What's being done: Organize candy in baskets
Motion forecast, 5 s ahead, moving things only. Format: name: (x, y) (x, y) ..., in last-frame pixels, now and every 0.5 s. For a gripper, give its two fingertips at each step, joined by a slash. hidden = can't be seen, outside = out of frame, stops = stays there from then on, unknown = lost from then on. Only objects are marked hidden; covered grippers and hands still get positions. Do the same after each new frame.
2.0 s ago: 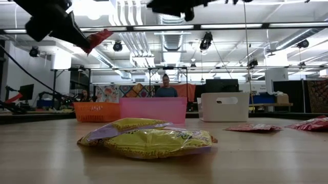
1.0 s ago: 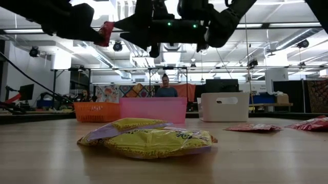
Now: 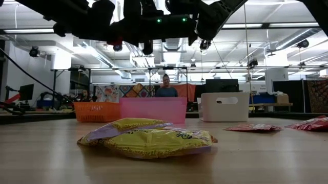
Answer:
red candy packet: (115, 37) (124, 52) (115, 82) (114, 89) (113, 95) (112, 101) hidden hidden hidden hidden hidden
robot's left gripper: (114, 38)/(114, 38) (106, 34)/(109, 33) (87, 22)/(90, 20) (84, 24)/(86, 22) (84, 24)/(87, 22) (87, 30)/(89, 28) (90, 36)/(92, 34) (92, 41)/(94, 41) (92, 43)/(93, 43) (89, 44)/(90, 43) (89, 45)/(89, 43)
robot's right gripper: (108, 31)/(111, 34) (118, 45)/(119, 46) (112, 74)/(114, 75) (101, 84)/(104, 85) (102, 87)/(109, 90) (116, 87)/(124, 88) (135, 67)/(140, 69) (194, 53)/(191, 59) (180, 73)/(182, 79) (169, 112)/(179, 114) (165, 129)/(174, 129)

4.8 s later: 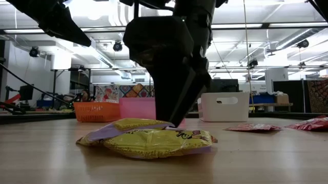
pink-red candy packet: (173, 130) (175, 129) (188, 128) (188, 128) (188, 103) (189, 79) hidden hidden hidden hidden hidden
robot's left gripper: (89, 44)/(90, 43) (89, 45)/(89, 43) (89, 45)/(89, 43) (90, 50)/(91, 49) (91, 53)/(91, 53) (91, 53)/(92, 52) (91, 53)/(92, 53) (92, 52)/(92, 52) (95, 49)/(95, 48) (93, 58)/(93, 55) (89, 61)/(86, 57)
robot's right gripper: (163, 126)/(174, 127) (167, 130)/(176, 128) (181, 116)/(188, 115) (183, 133)/(188, 130) (182, 131)/(182, 131) (176, 72)/(176, 72) (213, 85)/(213, 85) (219, 96)/(219, 96) (207, 78)/(209, 78) (212, 42)/(211, 48) (225, 25)/(218, 39)

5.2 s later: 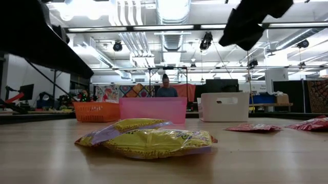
yellow Sour Patch candy bag: (122, 132) (122, 132) (122, 132) (122, 133) (122, 133) (124, 111) (126, 89) (132, 75) (133, 68) (158, 63) (165, 82)
yellow Sour Patch candy bag: (159, 143) (159, 143) (159, 143) (163, 143) (167, 143) stops
robot's left gripper: (92, 72)/(89, 69) (101, 88)/(96, 87) (97, 99)/(94, 95) (114, 117)/(105, 115) (110, 145)/(104, 148) (105, 139)/(104, 139) (112, 100)/(112, 100) (124, 71)/(124, 71) (125, 68)/(126, 67) (102, 44)/(100, 43) (90, 10)/(86, 7)
robot's right gripper: (230, 26)/(222, 43) (219, 42)/(213, 54) (208, 48)/(203, 58) (207, 49)/(202, 58) (207, 49)/(202, 59) (206, 48)/(201, 57) (164, 40)/(164, 52) (141, 68)/(146, 78) (141, 69)/(141, 69) (167, 59)/(167, 59) (169, 80)/(169, 80)

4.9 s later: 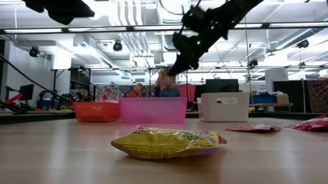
yellow Sour Patch candy bag: (166, 78) (161, 98) hidden hidden hidden hidden hidden hidden hidden hidden hidden
pink-red candy packet: (164, 131) (164, 131) (164, 131) (164, 131) (164, 131) (164, 131) (171, 131) (180, 123) (186, 90) (210, 83) hidden
robot's left gripper: (93, 15)/(89, 12) (87, 18)/(83, 14) (88, 25)/(85, 23) (89, 30)/(86, 28) (92, 32)/(91, 31) (90, 37)/(89, 36) (87, 44)/(86, 44) (85, 49)/(84, 48) stops
robot's right gripper: (169, 74)/(169, 74) (162, 94)/(163, 94) (166, 84)/(169, 84) (169, 63)/(172, 67) (170, 58)/(177, 66) (170, 103)/(181, 109) (170, 132)/(177, 131) (176, 144)/(177, 143) (179, 86)/(180, 87) (208, 84)/(208, 84) (215, 103)/(215, 102)

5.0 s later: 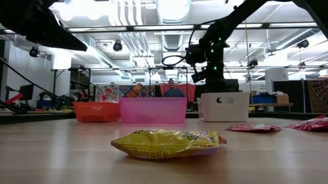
yellow Sour Patch candy bag: (167, 143) (167, 143) (167, 143) (167, 143) (166, 143) (166, 143) (158, 141) (151, 138) (151, 137) (154, 137) (160, 128)
robot's left gripper: (86, 48)/(85, 47) (89, 40)/(89, 39) (94, 43)/(89, 36) (117, 49)/(102, 39) (129, 67)/(115, 60) (114, 79)/(97, 74) (117, 120)/(101, 125) (121, 135)/(107, 142) (111, 112)/(97, 118) (132, 115)/(111, 134) (136, 132)/(132, 139)
robot's right gripper: (215, 103)/(215, 102) (209, 91)/(211, 90) (194, 46)/(194, 50) (226, 19)/(219, 30) (245, 63)/(224, 71) (238, 134)/(207, 125) (197, 143)/(180, 132) (183, 153)/(172, 143) (172, 111)/(172, 110) (168, 71)/(168, 71) (173, 73)/(172, 73)

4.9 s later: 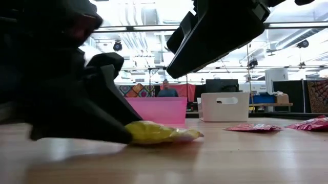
yellow Sour Patch candy bag: (160, 133) (156, 107) (136, 60) (127, 29) (131, 25) (134, 32) (157, 75) (163, 88) hidden hidden hidden
robot's left gripper: (137, 130)/(128, 142) (130, 110)/(130, 110) (113, 25)/(113, 25) (107, 26)/(107, 26) (113, 15)/(113, 15) (118, 23)/(118, 23) (114, 38)/(114, 38) (111, 32)/(111, 32) (113, 22)/(113, 22) (111, 32)/(111, 32) (111, 35)/(111, 35)
robot's right gripper: (172, 72)/(172, 73) (178, 30)/(178, 30) outside outside (133, 11)/(133, 20) (134, 30)/(134, 31) (158, 71)/(158, 71) (166, 85)/(167, 85) (163, 82)/(168, 85) (171, 56)/(176, 64) (253, 83)/(253, 87)

